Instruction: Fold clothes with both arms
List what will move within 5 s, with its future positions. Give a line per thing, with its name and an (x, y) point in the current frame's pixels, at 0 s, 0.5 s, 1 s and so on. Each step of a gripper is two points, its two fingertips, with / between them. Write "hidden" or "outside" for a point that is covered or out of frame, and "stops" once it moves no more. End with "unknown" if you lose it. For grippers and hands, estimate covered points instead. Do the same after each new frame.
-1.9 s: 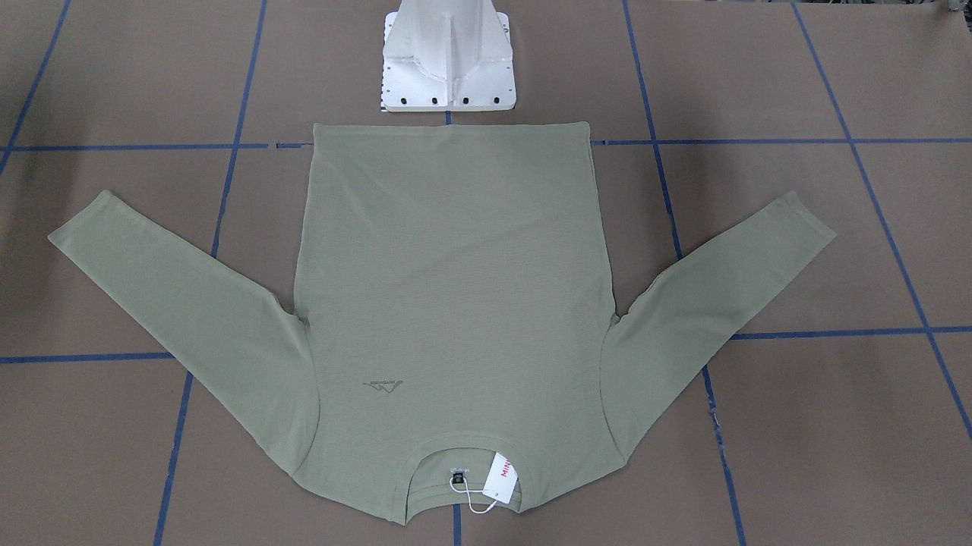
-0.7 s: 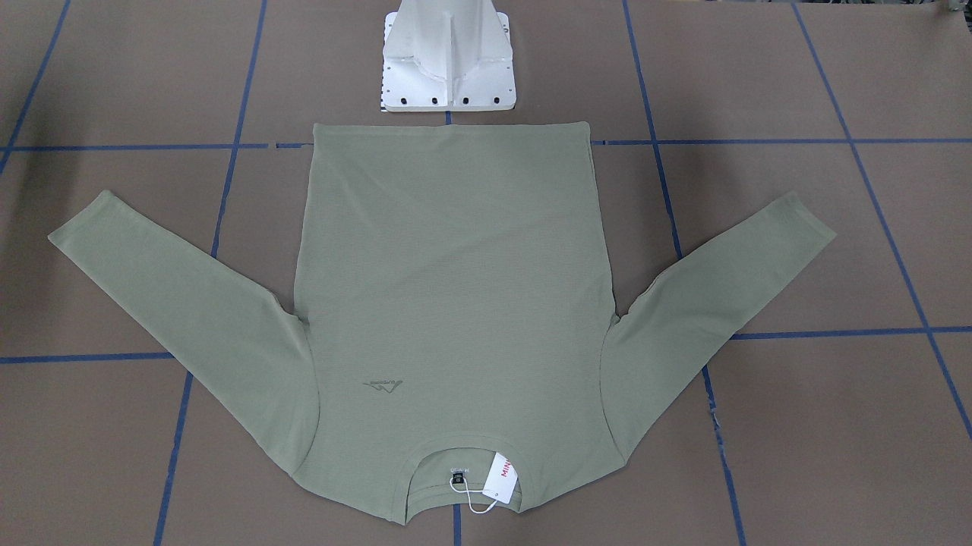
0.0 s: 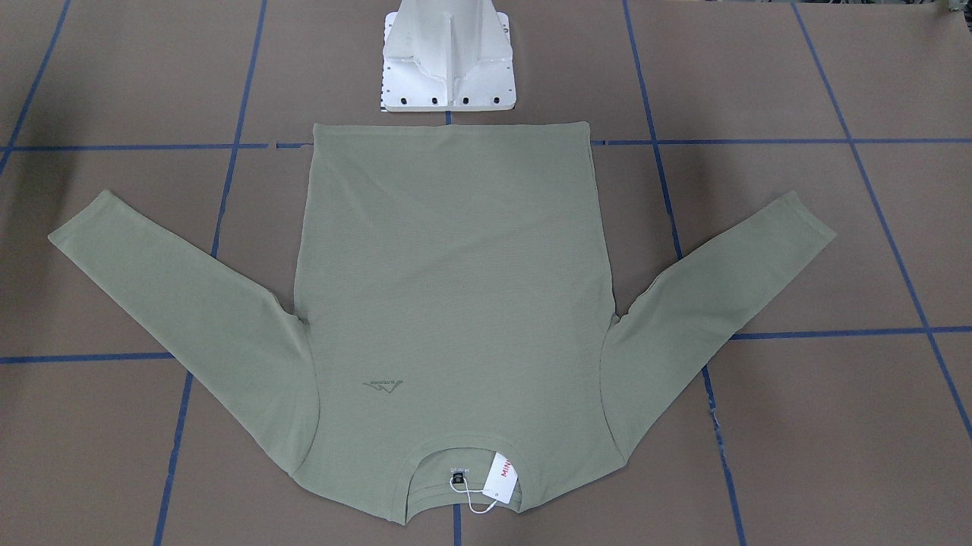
green long-sleeve shirt: (454, 315) (454, 315) (454, 315) (454, 315) (454, 315) (454, 315) (454, 315) (455, 316) (462, 316) (469, 317) (477, 317)
robot's right gripper: outside (9, 228)/outside (59, 225)/(19, 231) (75, 229)/(40, 234) (76, 232)/(43, 236) (75, 237)/(43, 241) (67, 240)/(54, 242) (73, 236)/(72, 236) (105, 219)/(103, 219) (192, 237)/(190, 237) (360, 277)/(358, 276)

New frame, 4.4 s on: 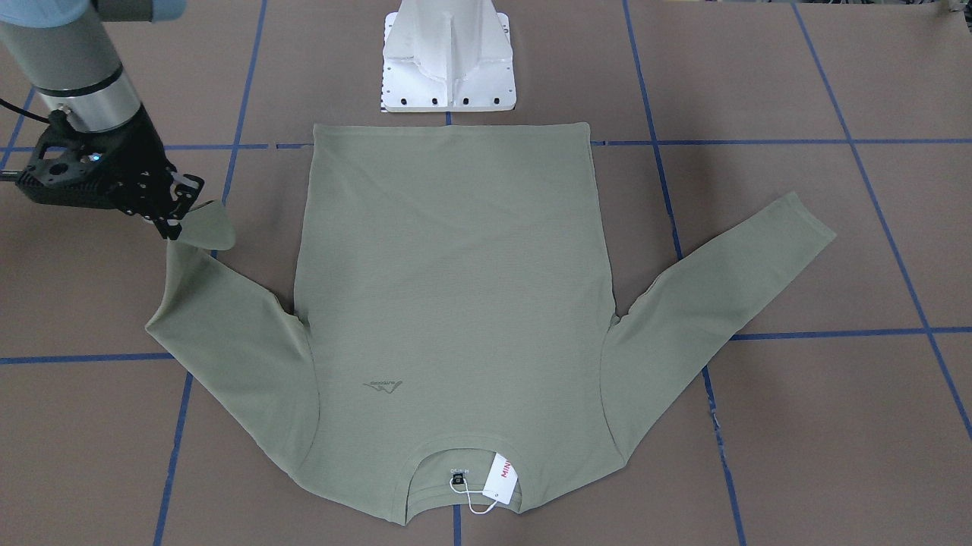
green long-sleeve shirt: (468, 317) (476, 317) (485, 317) stops
robot's left gripper: outside outside outside outside outside outside outside outside (952, 207)/(893, 186) (885, 216)/(833, 194) (828, 216)/(782, 193)
robot's right gripper: (180, 236)/(178, 235) (338, 271)/(336, 271) (513, 308)/(512, 308) (580, 286)/(578, 285) (590, 298)/(588, 298) (615, 309)/(583, 307) (633, 312)/(566, 308) (509, 316)/(434, 314) (277, 316)/(195, 328) (96, 287)/(11, 304) (69, 278)/outside

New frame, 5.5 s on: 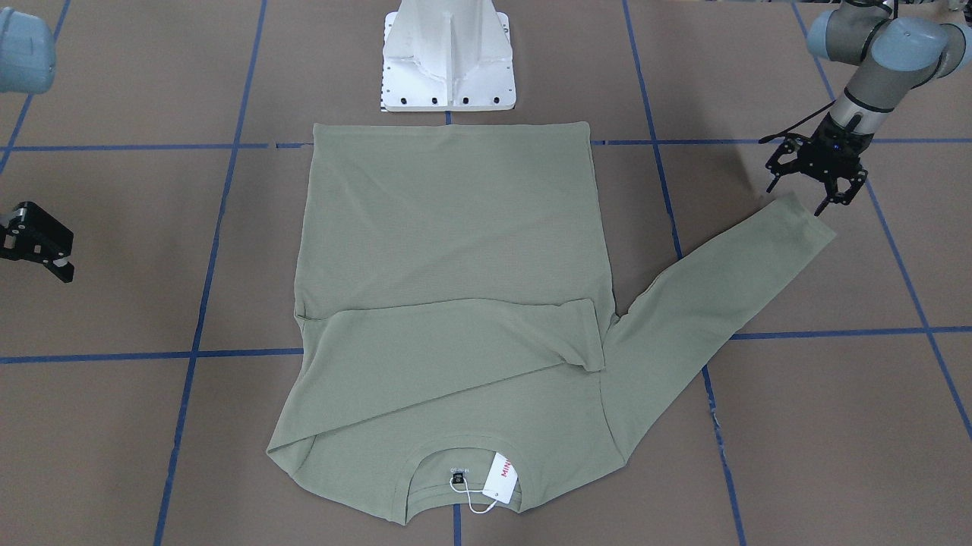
green long-sleeve shirt: (492, 317) (492, 317) (492, 317) (483, 319) (474, 320) (465, 321) (456, 320) stops
robot's left gripper: (813, 214)/(768, 192) (799, 212)/(778, 202) (788, 205)/(787, 204) (791, 225)/(790, 224) (721, 293)/(720, 293) (553, 341)/(551, 341) (395, 314)/(393, 314) (346, 286)/(345, 285) (328, 273)/(326, 272) (343, 274)/(305, 250) (454, 296)/(399, 268)
robot's right gripper: (68, 277)/outside (68, 275)/outside (66, 274)/outside (45, 268)/outside (27, 265)/outside (25, 265)/outside (24, 266)/outside (24, 265)/outside (24, 266)/outside (38, 269)/outside (145, 288)/(68, 312)

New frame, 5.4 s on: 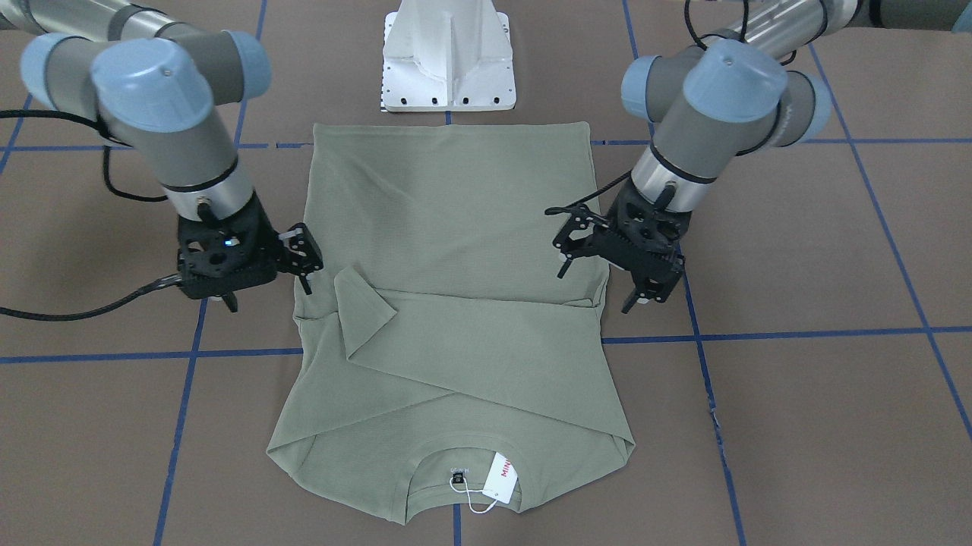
robot's left gripper: (619, 308)/(561, 276) (673, 308)/(618, 272) (680, 306)/(626, 270) (681, 306)/(627, 270) (681, 306)/(627, 270) (680, 306)/(625, 270) (676, 306)/(621, 271) (675, 305)/(620, 270) (671, 300)/(616, 267) (656, 245)/(602, 222) (635, 182)/(591, 167)
robot's right gripper: (305, 292)/(237, 308) (405, 305)/(352, 312) (409, 310)/(369, 314) (402, 312)/(371, 315) (388, 315)/(384, 316) (367, 323)/(366, 323) (310, 332)/(308, 332) (294, 335)/(292, 335) (318, 317)/(281, 324) (333, 239)/(274, 245) (346, 178)/(297, 182)

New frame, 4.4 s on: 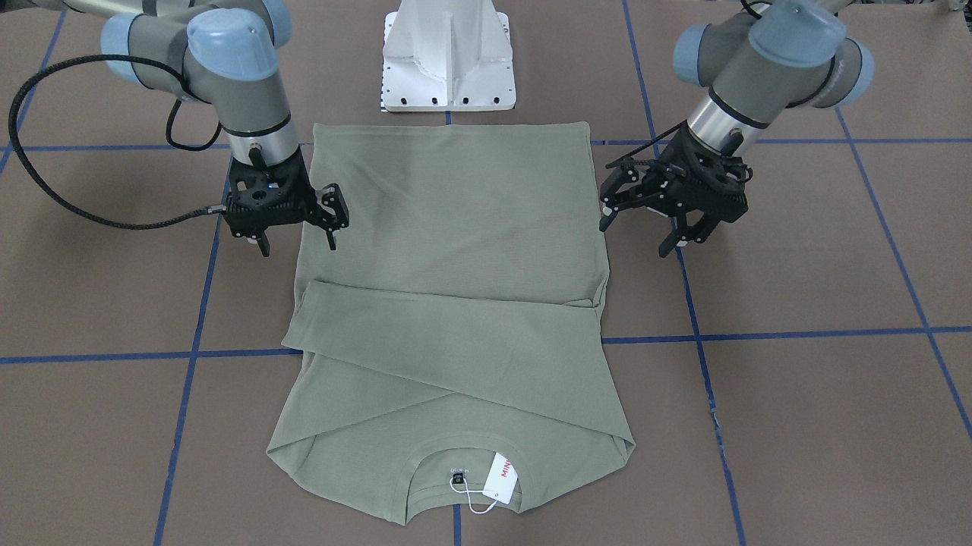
robot's left gripper: (658, 254)/(603, 230) (638, 186)/(593, 171) (605, 148)/(574, 143) (596, 130)/(571, 128) (592, 128)/(570, 126) (590, 129)/(569, 127) (583, 128)/(567, 127) (571, 127)/(571, 127) (562, 123)/(561, 122) stops
robot's right gripper: (332, 248)/(272, 255) (346, 184)/(297, 188) (329, 137)/(291, 137) (329, 131)/(295, 130) (330, 130)/(295, 129) (331, 129)/(295, 129) (331, 129)/(296, 128) (334, 127)/(300, 125) (336, 127)/(306, 121) (331, 134)/(302, 128) (330, 137)/(306, 132)

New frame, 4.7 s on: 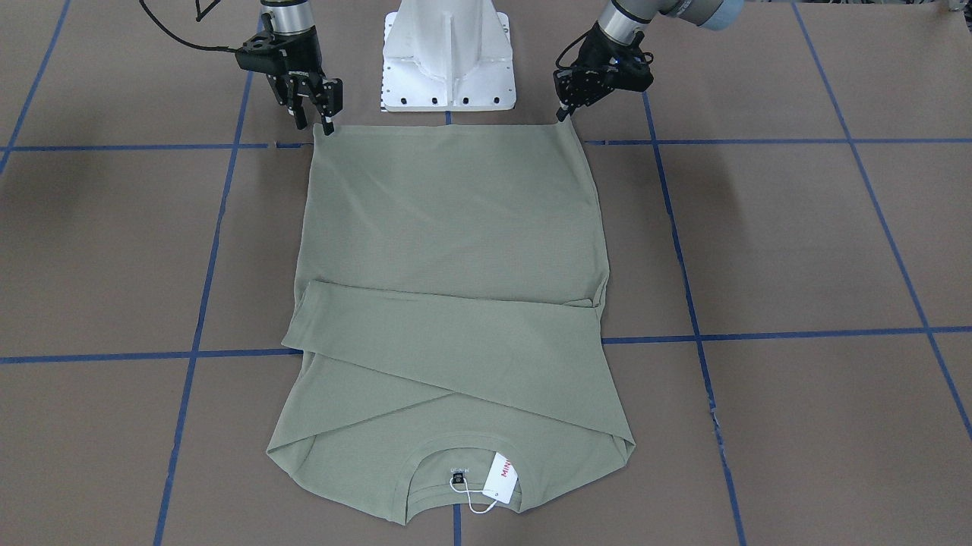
green long-sleeve shirt: (453, 318) (453, 318) (453, 318) (453, 316) (453, 296) (453, 276) (453, 265) (455, 280) (456, 296) (457, 305) (457, 305)
robot's left gripper: (560, 121)/(559, 121) (560, 121)/(559, 121) (559, 121)/(558, 121) (556, 110)/(555, 110) (556, 19)/(555, 18) outside (563, 130)/(561, 130) (620, 208)/(618, 208) (625, 308)/(624, 308) (625, 340)/(624, 341) (618, 337)/(616, 337)
robot's right gripper: (330, 135)/(304, 130) (332, 136)/(309, 132) (326, 135)/(324, 135) (313, 123)/(313, 123) (292, 48)/(292, 48) (292, 27)/(292, 27) (310, 137)/(310, 136) (300, 213)/(300, 213) (290, 309)/(290, 309) (289, 363)/(289, 363) (279, 374)/(278, 374)

